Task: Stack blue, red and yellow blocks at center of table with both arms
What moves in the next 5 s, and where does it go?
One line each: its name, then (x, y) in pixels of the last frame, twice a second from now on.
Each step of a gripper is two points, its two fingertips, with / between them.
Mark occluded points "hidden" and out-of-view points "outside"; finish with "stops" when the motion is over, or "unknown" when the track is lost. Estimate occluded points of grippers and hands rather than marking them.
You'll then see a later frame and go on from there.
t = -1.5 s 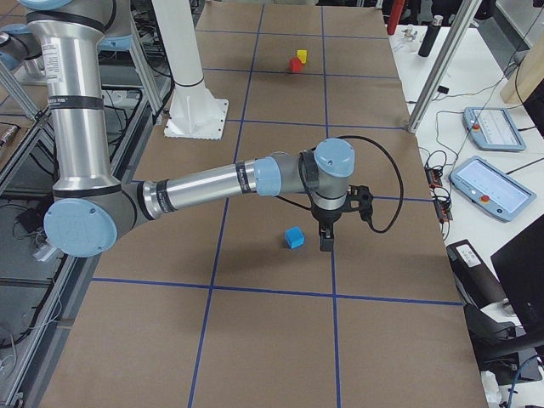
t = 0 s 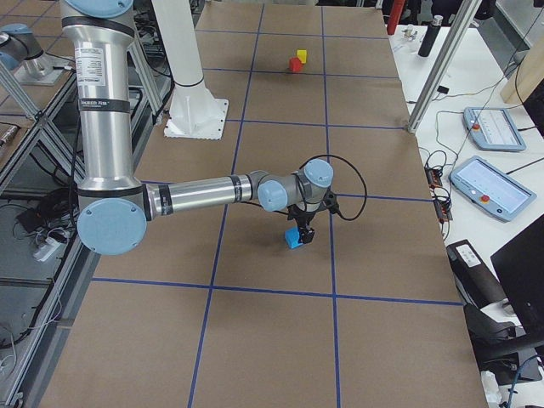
blue block: (294, 237) (294, 238) (295, 234) (306, 197) (316, 159) (319, 126) (310, 109) (306, 112) (303, 114) (300, 117) (300, 119)
robot's right gripper: (290, 221)/(300, 242) (288, 225)/(298, 245) (289, 230)/(297, 247) (299, 220)/(305, 232) (324, 165)/(328, 177) (315, 116)/(317, 125) (307, 107)/(307, 114) (303, 113)/(303, 121) (300, 114)/(301, 122) (298, 113)/(298, 121) (299, 107)/(301, 121)

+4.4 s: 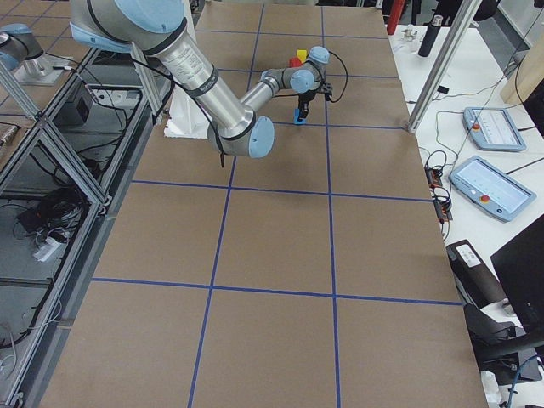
robot's left gripper: outside outside outside (306, 17)/(310, 24) (296, 41)/(302, 50) (296, 50)/(302, 60) (294, 55)/(299, 65) (294, 59)/(299, 69) (295, 62)/(298, 68) (294, 57)/(297, 62) (302, 60)/(304, 66)
robot's right gripper: (298, 113)/(299, 121) (298, 110)/(299, 122) (316, 103)/(317, 118) (339, 133)/(342, 149) (345, 157)/(351, 174) (347, 160)/(352, 177) (347, 162)/(353, 179) (347, 162)/(353, 180) (348, 162)/(353, 180) (350, 164)/(355, 181) (351, 169)/(356, 187)

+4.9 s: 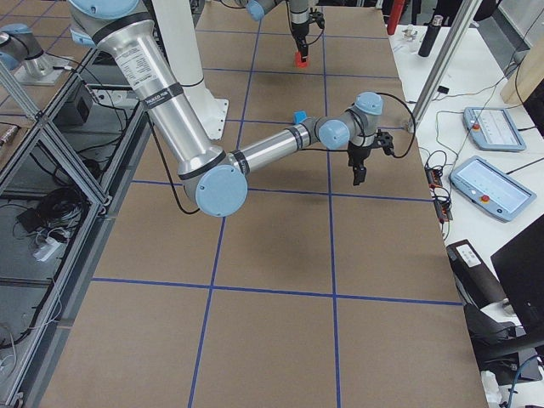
red block: (301, 59) (302, 79) (303, 91) (303, 102) (302, 107) stops
robot's left gripper: (300, 57)/(303, 64) (302, 76)/(304, 83) (305, 95)/(307, 102) (302, 101)/(305, 108) (302, 106)/(305, 113) (301, 107)/(305, 114) (301, 107)/(304, 114) (301, 107)/(304, 114) (300, 103)/(305, 114) (301, 93)/(305, 104) (297, 57)/(298, 67)
robot's right gripper: (351, 167)/(356, 185) (357, 192)/(364, 215) (344, 224)/(351, 251) (332, 234)/(338, 262) (331, 235)/(336, 263) (332, 234)/(337, 262) stops

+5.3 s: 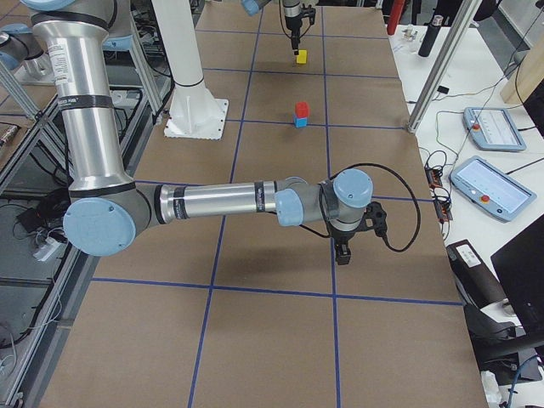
robot's left gripper: (298, 46)/(297, 57) (302, 44)/(300, 53) (306, 43)/(303, 53) (307, 46)/(305, 56) (307, 48)/(305, 58) (307, 48)/(306, 58) (306, 49)/(305, 59) (303, 51)/(303, 60) (302, 54)/(302, 59) (302, 47)/(302, 52) (311, 44)/(312, 50)

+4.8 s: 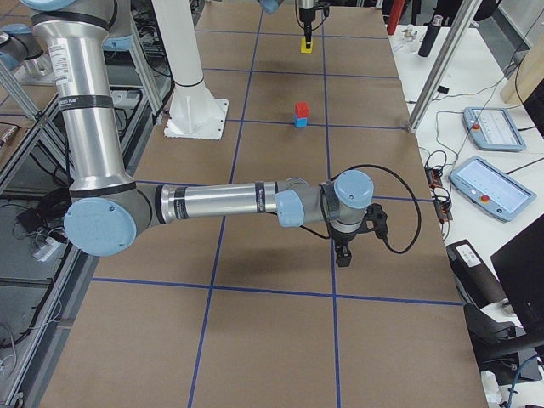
yellow block: (306, 45) (307, 65) (308, 84) (306, 90) (304, 96) (302, 98) stops
robot's left gripper: (307, 45)/(308, 50) (310, 55)/(312, 61) (307, 85)/(310, 91) (306, 91)/(309, 98) (304, 94)/(307, 101) (301, 96)/(304, 103) (301, 97)/(304, 104) (301, 98)/(304, 104) (301, 98)/(304, 105) (302, 94)/(307, 105) (304, 90)/(309, 101)

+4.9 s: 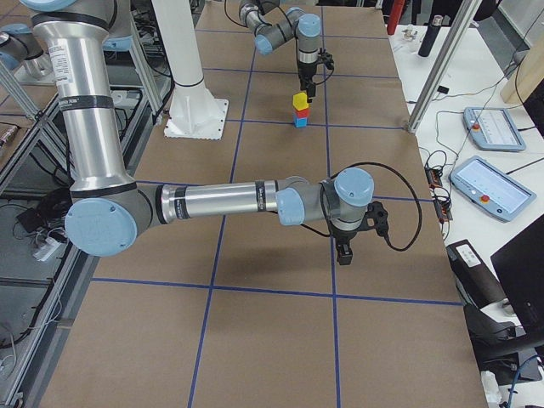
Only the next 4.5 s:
robot's left gripper: (303, 92)/(309, 103) (304, 67)/(307, 78) (308, 29)/(305, 39) outside/(316, 7) outside/(311, 5) outside/(311, 5) outside stops
robot's right gripper: (335, 231)/(341, 259) (336, 235)/(343, 262) (334, 241)/(341, 269) (333, 248)/(338, 276) (331, 250)/(334, 278) (327, 241)/(325, 271) (320, 246)/(318, 276) (318, 253)/(316, 283) stops

